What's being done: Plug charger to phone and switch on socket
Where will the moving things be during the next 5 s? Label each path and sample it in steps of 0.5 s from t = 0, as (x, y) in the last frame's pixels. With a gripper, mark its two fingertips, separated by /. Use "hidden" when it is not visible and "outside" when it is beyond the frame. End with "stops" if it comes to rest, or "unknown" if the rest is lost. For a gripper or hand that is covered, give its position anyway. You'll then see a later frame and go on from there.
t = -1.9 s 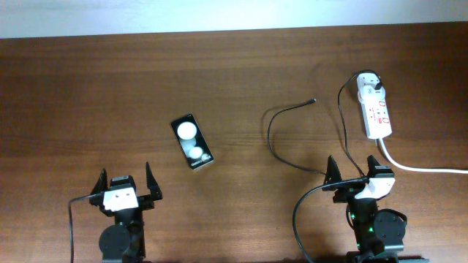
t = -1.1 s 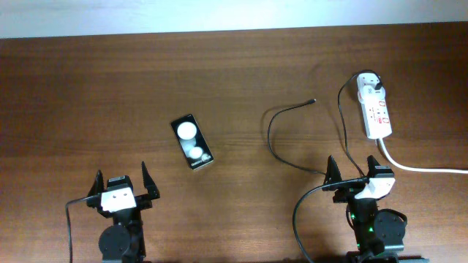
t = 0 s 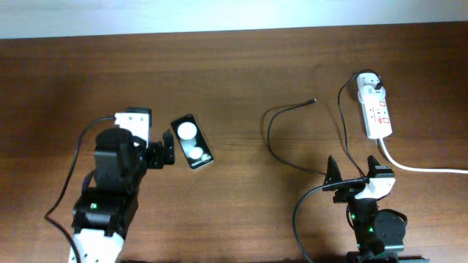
black Galaxy phone: (192, 142) (192, 142) (192, 142) (192, 142) (192, 142) (192, 142) (192, 143) (192, 147) (185, 144) (196, 150) (203, 153)
robot's left gripper: (128, 130)/(168, 132) (153, 128)/(189, 130) (144, 108)/(182, 96) (164, 131)/(199, 121) (177, 143)/(208, 134) (176, 146)/(205, 133) (178, 148)/(204, 136) (182, 153)/(204, 143) (170, 141)/(195, 129) (184, 152)/(208, 140) (192, 156)/(215, 143)

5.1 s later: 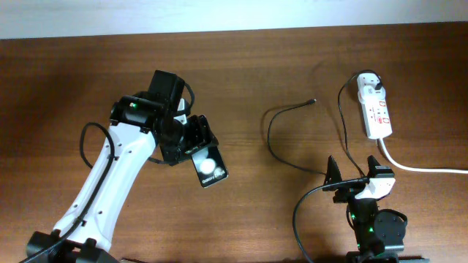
black Galaxy phone: (204, 153) (207, 155) (212, 156) (217, 159) (218, 171) (212, 160) (212, 162) (212, 163) (213, 158) (212, 138) (216, 132)
robot's left gripper: (192, 156)/(215, 143) (196, 157)/(218, 144) (196, 159)/(218, 146) (207, 162)/(228, 147) (216, 180)/(237, 165) (205, 167)/(222, 150) (204, 167)/(222, 150) (204, 169)/(222, 152) (206, 166)/(223, 149) (202, 136)/(220, 125) (200, 134)/(218, 122)
robot's right gripper: (331, 157)/(368, 156) (331, 157)/(368, 156) (331, 157)/(368, 156) (331, 157)/(368, 156) (331, 157)/(368, 156) (331, 157)/(368, 156) (331, 157)/(368, 156) (331, 157)/(368, 156) (331, 157)/(368, 156) (331, 157)/(368, 156) (300, 176)/(309, 173)

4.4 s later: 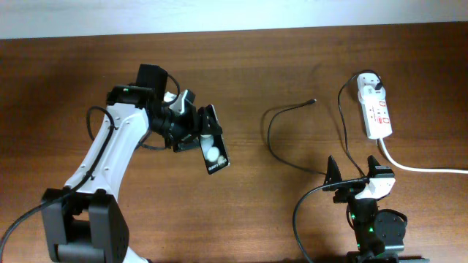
black Galaxy phone: (211, 140) (215, 134) (219, 128) (223, 123) (226, 124) (225, 136) (222, 145) (219, 148) (203, 145) (221, 149) (236, 158)
robot's left gripper: (203, 144)/(221, 132) (200, 133)/(218, 123) (211, 133)/(227, 118) (214, 129)/(228, 110) (218, 131)/(233, 109) (105, 180)/(143, 169) (206, 161)/(209, 136) (221, 139)/(221, 132) (200, 126)/(200, 125) (226, 124)/(226, 124) (243, 144)/(244, 144)
robot's right gripper: (331, 157)/(368, 156) (322, 159)/(353, 156) (295, 179)/(308, 173) (227, 141)/(247, 134) (226, 122)/(227, 122) (230, 129)/(230, 129) (230, 144)/(230, 144) (223, 150)/(223, 150) (222, 151)/(245, 163) (297, 183)/(330, 194) (303, 193)/(338, 204)

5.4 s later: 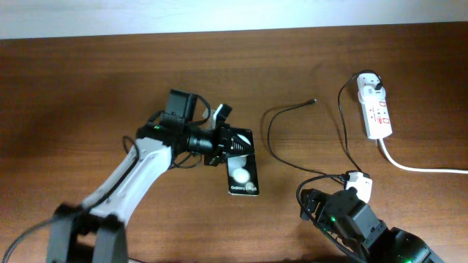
black Galaxy phone: (241, 162) (244, 164) (238, 158) (231, 151) (229, 149) (229, 149) (229, 147) (229, 142) (230, 132) (231, 126) (231, 124)
black charger cable: (325, 140) (325, 140) (325, 140) (325, 140) (327, 141) (332, 144) (337, 159) (336, 167) (335, 167) (327, 165) (320, 163)
robot's left gripper: (252, 150)/(252, 150) (256, 155)/(257, 155) (249, 149)/(250, 149) (238, 140)/(239, 140) (238, 140)/(238, 139) (238, 139)/(238, 139) (237, 139)/(237, 139) (237, 131)/(238, 130) (238, 124)/(238, 124) (238, 115)/(238, 114) (238, 115)/(238, 114)
robot's right gripper: (303, 193)/(338, 204) (303, 193)/(338, 204) (303, 193)/(338, 203) (286, 157)/(317, 171) (285, 100)/(295, 114) (297, 112)/(298, 112) (286, 174)/(286, 174) (300, 190)/(300, 190) (298, 192)/(298, 192) (271, 180)/(271, 180) (262, 174)/(262, 174)

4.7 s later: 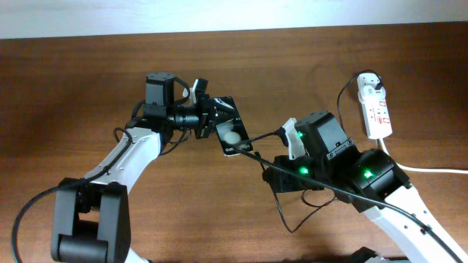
black Galaxy phone: (231, 126) (231, 122) (230, 118) (230, 118) (228, 113) (222, 112) stops
black charger cable: (322, 164) (319, 162) (317, 161) (315, 159) (312, 161) (308, 161) stops
robot's left gripper: (238, 115)/(238, 114) (238, 115)/(238, 115) (238, 105)/(239, 105) (239, 106)/(239, 106) (238, 101)/(238, 101) (231, 99)/(231, 99) (231, 99)/(231, 98) (231, 99)/(231, 98) (231, 97)/(231, 96) (232, 98)/(232, 97) (217, 92)/(217, 91)
robot's right gripper: (265, 176)/(265, 176) (260, 173)/(261, 173) (254, 169)/(255, 169) (251, 165)/(251, 165) (244, 171)/(244, 171) (236, 175)/(237, 175) (236, 177)/(236, 177) (235, 176)/(235, 176) (231, 172)/(231, 172) (234, 173)/(234, 173) (269, 173)/(269, 173)

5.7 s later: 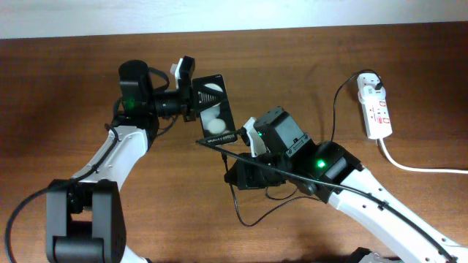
black Galaxy phone: (215, 110) (213, 108) (212, 107) (217, 109) (222, 111) (222, 110) (222, 110) (222, 111) (233, 118) (247, 128) (243, 129)
robot's left gripper: (226, 97)/(226, 96) (225, 98)/(225, 97) (225, 94)/(225, 94) (233, 100)/(233, 99) (233, 98)/(233, 97) (232, 93)/(232, 93) (231, 97)/(232, 96) (229, 96)/(229, 95) (257, 110)/(257, 110) (256, 119)/(257, 119) (240, 119)/(265, 116)
robot's right gripper: (226, 179)/(227, 179) (227, 173)/(227, 173) (224, 163)/(224, 163) (225, 161)/(245, 157) (258, 149)/(296, 143) (235, 146)/(272, 140) (217, 154)/(240, 144) (227, 154)/(227, 153) (279, 196)/(314, 175) (291, 207)/(328, 186) (294, 211)/(331, 190)

